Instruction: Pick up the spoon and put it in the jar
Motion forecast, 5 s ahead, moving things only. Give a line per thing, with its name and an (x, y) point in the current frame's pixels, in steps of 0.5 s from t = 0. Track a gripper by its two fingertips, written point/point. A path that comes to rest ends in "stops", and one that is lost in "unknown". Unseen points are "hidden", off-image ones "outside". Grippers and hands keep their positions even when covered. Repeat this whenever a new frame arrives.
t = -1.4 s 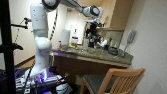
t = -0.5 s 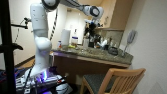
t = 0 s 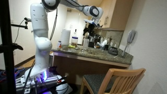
gripper: (88, 39)/(84, 36) (91, 39)/(85, 36) (95, 37)/(90, 34) (92, 41)/(87, 38) (86, 47)/(82, 44) (88, 47)/(83, 44) (89, 47)/(83, 45) (94, 39)/(88, 38) (95, 32)/(89, 31) (89, 44)/(83, 42) (88, 45)/(83, 43)

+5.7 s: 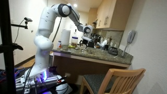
gripper: (86, 49)/(81, 47) (87, 48)/(82, 47) (87, 48)/(82, 47) (85, 48)/(80, 46) (88, 42)/(83, 41) (88, 39)/(83, 37) (85, 46)/(80, 44) (84, 50)/(79, 48) (84, 52)/(79, 50) (84, 51)/(80, 50) (83, 51)/(82, 51)

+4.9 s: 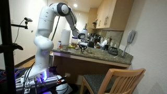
metal spoon: (82, 51) (82, 51) (84, 51) (86, 51) (88, 51) stops
gripper: (83, 51)/(82, 51) (82, 50)/(82, 50) (85, 50)/(85, 50) (93, 40)/(93, 40) (89, 28)/(86, 28) (88, 30)/(83, 27) (87, 39)/(83, 36) (89, 43)/(85, 40) (88, 47)/(84, 44) (87, 49)/(84, 47) (87, 51)/(85, 48)

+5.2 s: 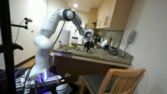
metal spoon: (88, 51) (88, 52) (88, 52) (88, 51) (89, 46) (90, 41) (91, 37) (91, 35) (90, 36) (89, 38) (88, 39)
gripper: (87, 52)/(85, 49) (88, 53)/(86, 50) (88, 53)/(86, 51) (87, 52)/(87, 52) (89, 52)/(89, 52) (92, 46)/(92, 46) (92, 38)/(92, 38) (92, 35)/(92, 35) (90, 35)/(90, 35) (90, 35)/(90, 35) (90, 36)/(90, 36)

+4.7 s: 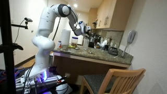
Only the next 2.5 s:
metal spoon: (88, 38) (87, 39) (87, 39) (86, 39) (86, 39) (85, 41)

